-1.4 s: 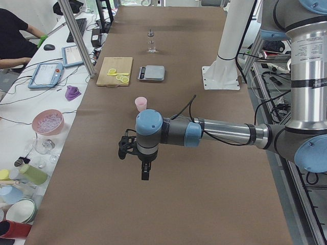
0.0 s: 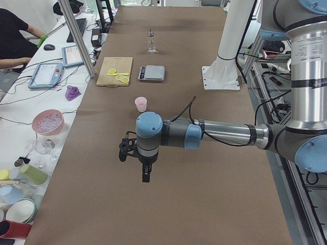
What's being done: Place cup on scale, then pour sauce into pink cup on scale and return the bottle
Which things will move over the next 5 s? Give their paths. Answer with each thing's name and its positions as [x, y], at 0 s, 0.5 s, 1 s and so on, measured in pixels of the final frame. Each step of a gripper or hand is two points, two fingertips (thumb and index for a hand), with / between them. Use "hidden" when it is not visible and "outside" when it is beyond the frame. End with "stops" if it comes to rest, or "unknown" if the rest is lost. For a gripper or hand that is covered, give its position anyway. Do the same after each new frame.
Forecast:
robot's left gripper: [146, 179]/[148, 160] [147, 181]/[149, 162] [147, 181]/[149, 162] [147, 181]/[149, 162] [145, 178]/[148, 159] [142, 174]/[145, 156] [136, 166]/[140, 149] [131, 136]/[132, 120] [136, 116]/[135, 102] [137, 112]/[136, 101] [139, 110]/[138, 99]

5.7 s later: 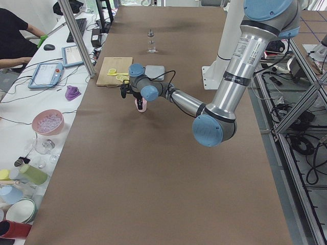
pink cup: [141, 104] [141, 104] [141, 103] [140, 90] [141, 79] [146, 69] [150, 64] [152, 65] [153, 66] stops
robot's left gripper: [141, 110]/[140, 101] [142, 110]/[142, 104] [142, 107]/[142, 106] [141, 99]/[141, 99] [143, 79]/[143, 79] [150, 68]/[150, 68] [152, 66]/[151, 66] [155, 68]/[155, 67] [156, 68]/[156, 68] [156, 69]/[156, 68] [155, 70]/[153, 65]

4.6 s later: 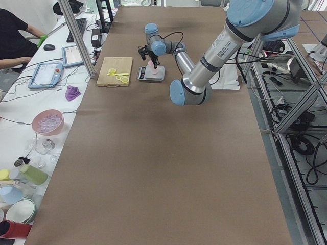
robot's left gripper: [156, 69]/[156, 68] [156, 70]/[153, 65] [156, 69]/[152, 61] [154, 70]/[149, 61] [149, 77]/[146, 68] [148, 80]/[144, 70] stops
robot's right gripper: [156, 5]/[156, 2] [156, 5]/[156, 2] [155, 3]/[154, 0] [155, 2]/outside [155, 10]/[154, 6] [160, 23]/[159, 18] [163, 31]/[162, 25] [161, 34]/[160, 28] [158, 38]/[156, 33] [158, 42]/[156, 36] [157, 44]/[155, 38]

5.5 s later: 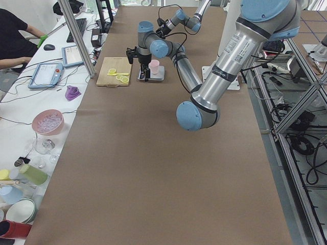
robot's right gripper: [155, 45]/[154, 39] [154, 46]/[153, 40] [154, 46]/[152, 40] [152, 47]/[151, 41] [151, 48]/[150, 42] [149, 47]/[148, 43] [144, 43]/[143, 38] [142, 41]/[141, 34] [144, 43]/[142, 36] stops

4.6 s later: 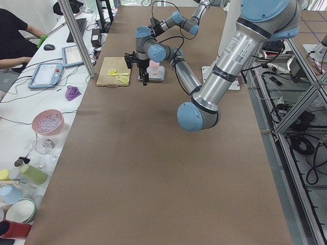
clear glass sauce bottle: hidden hidden hidden [148, 40] [149, 43] [150, 46] [151, 48] [150, 47] [149, 46] stops
hand on the left: [32, 59]/[34, 60] [33, 56]/[35, 58] [34, 54]/[36, 56] [36, 52]/[38, 53] [41, 48]/[45, 50] [46, 45]/[52, 47] [51, 42]/[57, 44] stops
hand on the right: [43, 37]/[47, 36] [43, 37]/[47, 36] [43, 37]/[47, 36] [43, 37]/[47, 36] [43, 37]/[47, 36] [43, 37]/[47, 37] [43, 37]/[46, 37] [42, 37]/[46, 37] [41, 37]/[45, 37] [43, 36]/[47, 37] [55, 31]/[61, 31]
robot's left gripper: [145, 86]/[141, 77] [144, 85]/[140, 76] [136, 92]/[135, 83] [132, 105]/[134, 95] [132, 111]/[134, 100] [131, 114]/[133, 103] [129, 116]/[132, 105] stops
robot's right gripper: [144, 43]/[142, 37] [145, 44]/[142, 37] [145, 44]/[143, 37] [146, 46]/[143, 38] [147, 50]/[144, 43] stops

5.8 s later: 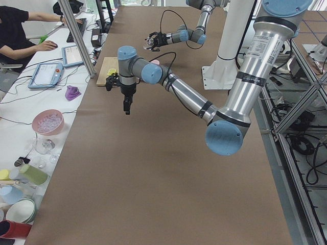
clear glass sauce bottle: [149, 42] [148, 39] [147, 35] [147, 32] [148, 31] [148, 32] [149, 34] [148, 35] stops
hand on the right: [75, 23]/[83, 23] [74, 23]/[83, 23] [74, 23]/[82, 23] [74, 23]/[82, 23] [52, 26]/[57, 25] [44, 35]/[48, 35] [39, 43]/[42, 43] stops
robot's right gripper: [147, 48]/[145, 40] [145, 44]/[145, 37] [145, 39]/[144, 33] [145, 37]/[145, 33] [146, 36]/[147, 33] [147, 38]/[147, 34] [147, 39]/[148, 35] [146, 40]/[147, 36] [146, 41]/[147, 35] [147, 41]/[148, 35] [149, 41]/[150, 36]

